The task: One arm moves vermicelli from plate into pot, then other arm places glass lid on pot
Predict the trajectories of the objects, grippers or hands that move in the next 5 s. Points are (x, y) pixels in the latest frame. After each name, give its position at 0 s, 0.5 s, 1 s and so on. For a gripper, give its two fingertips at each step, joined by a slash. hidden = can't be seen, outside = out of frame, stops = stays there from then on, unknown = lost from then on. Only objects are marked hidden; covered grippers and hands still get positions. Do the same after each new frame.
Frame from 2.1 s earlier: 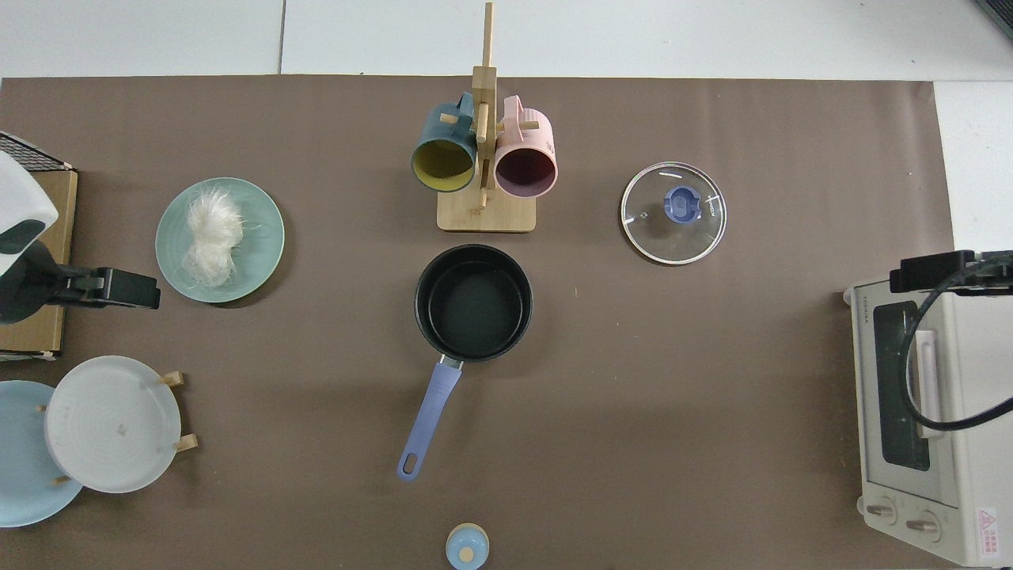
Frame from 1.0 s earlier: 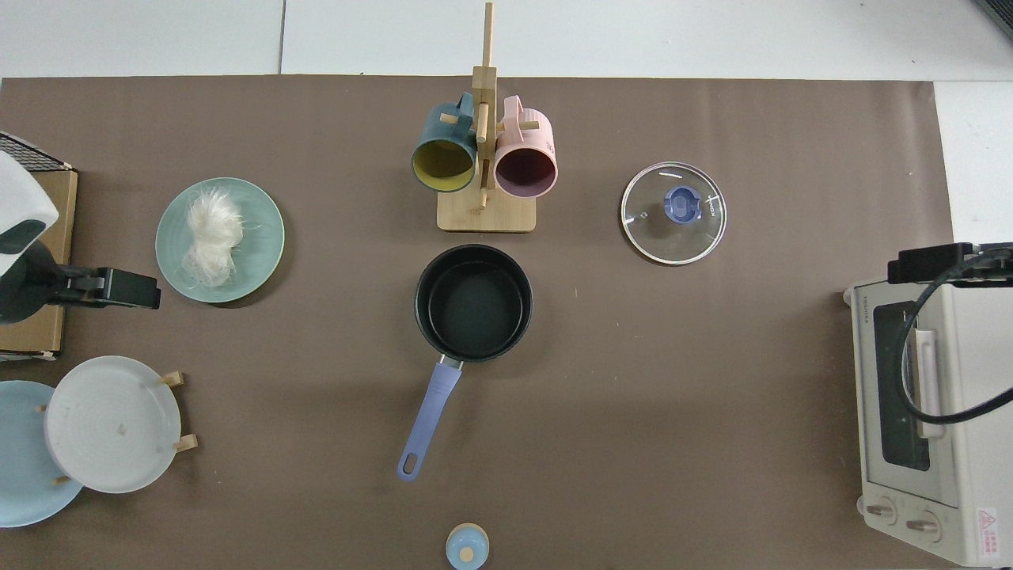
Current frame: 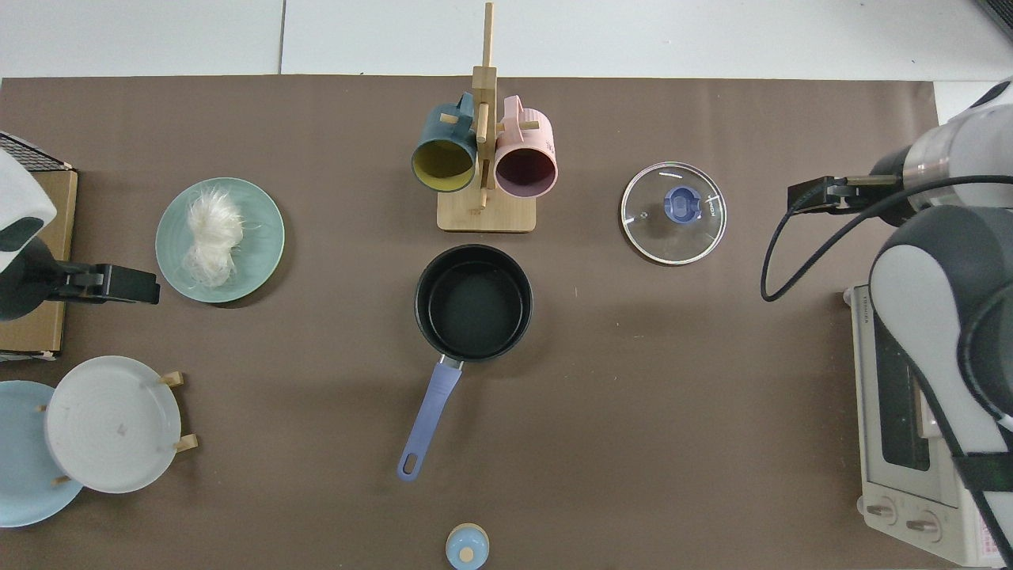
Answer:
white vermicelli bundle: (214, 238) (214, 238) (214, 238) (214, 238) (214, 238) (216, 238) (244, 237) (349, 269) (478, 312) stops
glass lid with blue knob: (673, 212) (673, 212) (673, 212) (673, 212) (673, 212) (673, 212) (673, 212) (676, 206) (690, 188) (705, 218) (722, 281)
left gripper: (158, 280)/(157, 298) (179, 220)/(179, 237) (221, 196)/(220, 214) (244, 203)/(243, 221) (243, 205)/(241, 225) (235, 200)/(233, 224) (262, 187)/(262, 212) (367, 208)/(368, 232) (500, 265)/(497, 283) (501, 269)/(498, 287) (500, 276)/(499, 295)
right gripper: (790, 192)/(790, 211) (740, 182)/(742, 201) (702, 181)/(703, 199) (677, 184)/(679, 205) (678, 189)/(680, 215) (679, 192)/(681, 217) (681, 193)/(682, 215) (683, 187)/(685, 209) (696, 166)/(698, 188) (711, 198)/(713, 220) (728, 263)/(730, 286)

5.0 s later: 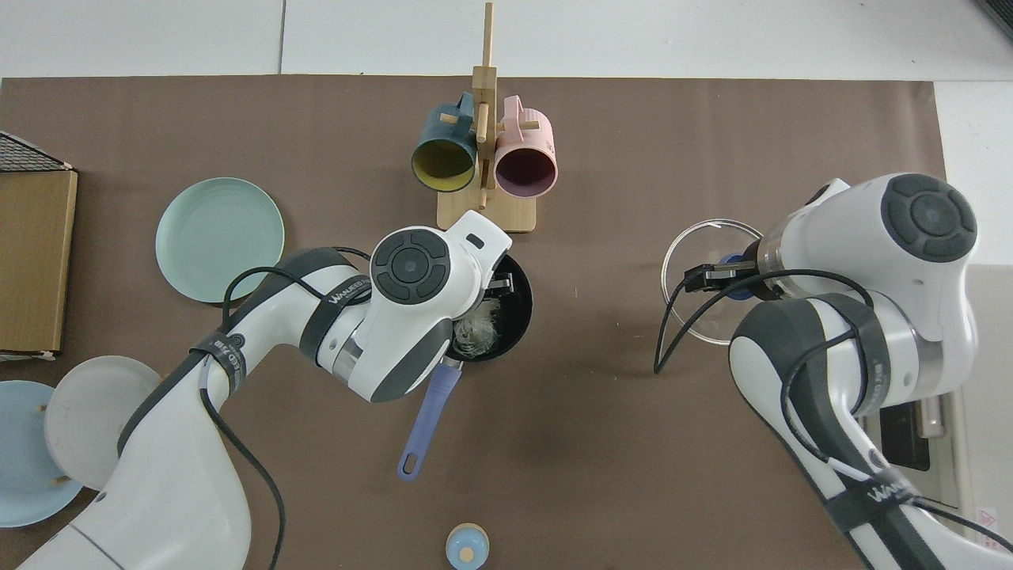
glass lid with blue knob: (722, 280) (717, 307) (623, 322) (563, 326) (502, 310) (467, 299) (471, 300) stops
left gripper: (502, 277)/(500, 296) (419, 221)/(421, 247) (235, 237)/(233, 261) (150, 255)/(149, 275) stops
right gripper: (728, 263)/(730, 285) (725, 292)/(726, 314) (627, 307)/(628, 329) (563, 312)/(565, 334) (501, 295)/(502, 318) (466, 283)/(467, 307) (469, 284)/(470, 308) (472, 286)/(473, 311) (471, 284)/(473, 311) (467, 273)/(469, 303) (461, 243)/(463, 271)

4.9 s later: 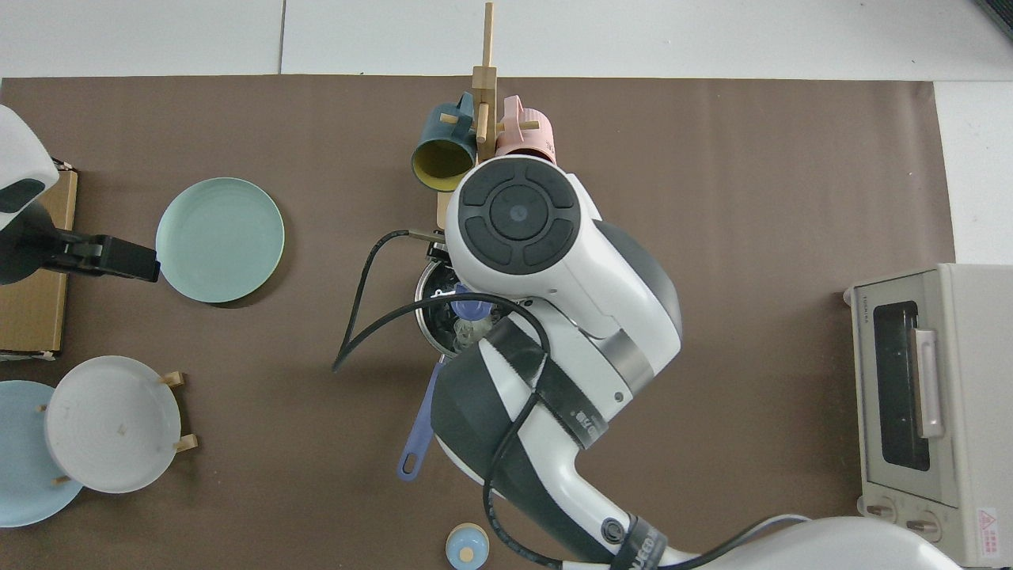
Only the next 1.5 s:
right gripper: (456, 245)/(457, 274) (514, 220)/(516, 244) (703, 223)/(704, 245) (833, 239)/(835, 260)

